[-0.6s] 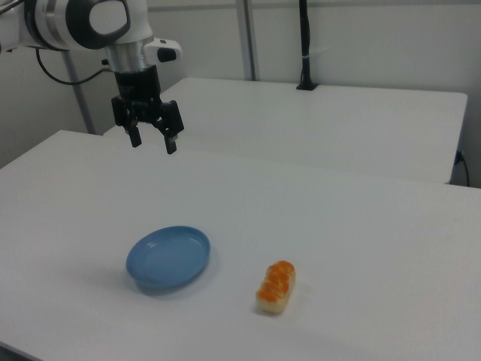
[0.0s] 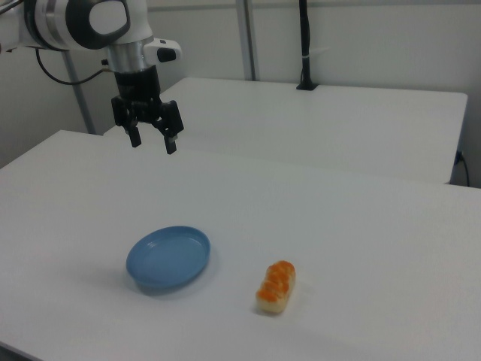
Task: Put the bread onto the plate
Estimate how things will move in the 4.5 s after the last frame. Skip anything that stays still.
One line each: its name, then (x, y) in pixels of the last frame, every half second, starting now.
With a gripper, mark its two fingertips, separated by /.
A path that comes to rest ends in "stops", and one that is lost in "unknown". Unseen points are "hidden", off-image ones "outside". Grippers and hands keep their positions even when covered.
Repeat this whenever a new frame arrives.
bread roll with orange top: (276, 287) (276, 287) (276, 287) (276, 287) (276, 285) (274, 279) (231, 250) (179, 222) (173, 237) (168, 250)
gripper: (172, 152)/(140, 146) (172, 153)/(140, 147) (183, 161)/(151, 156) (268, 223)/(231, 217) (295, 277)/(258, 272) (296, 293)/(275, 291) (235, 244)/(226, 242) (177, 229)/(168, 228) (175, 246)/(156, 243) (179, 223)/(152, 218)

